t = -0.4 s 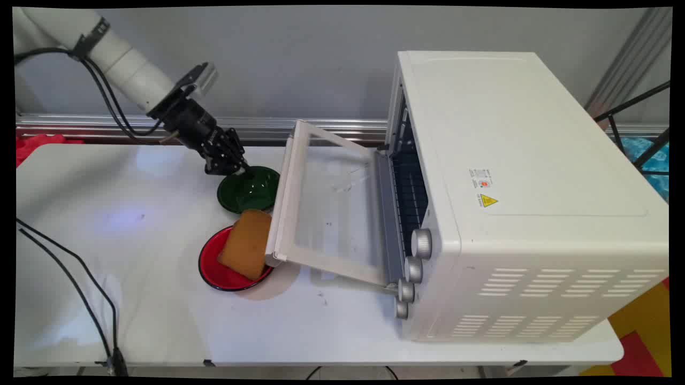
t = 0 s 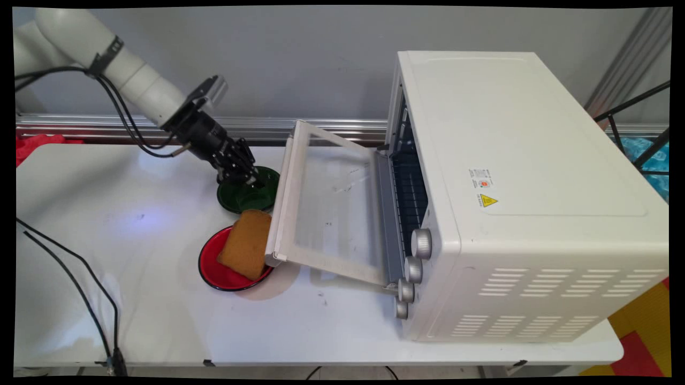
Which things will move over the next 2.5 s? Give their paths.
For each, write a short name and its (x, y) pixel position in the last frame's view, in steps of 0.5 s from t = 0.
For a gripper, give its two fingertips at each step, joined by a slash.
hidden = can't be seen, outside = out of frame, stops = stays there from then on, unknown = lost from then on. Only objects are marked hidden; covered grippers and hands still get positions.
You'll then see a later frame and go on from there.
white oven door with glass window: (332, 203) (332, 203) (332, 203) (335, 200) (343, 192) (352, 184)
black robot gripper: (259, 186)/(263, 182) (269, 195)/(273, 191) (280, 196)/(283, 191) (285, 189)/(287, 184) (295, 176)/(297, 172) (307, 163)/(309, 158)

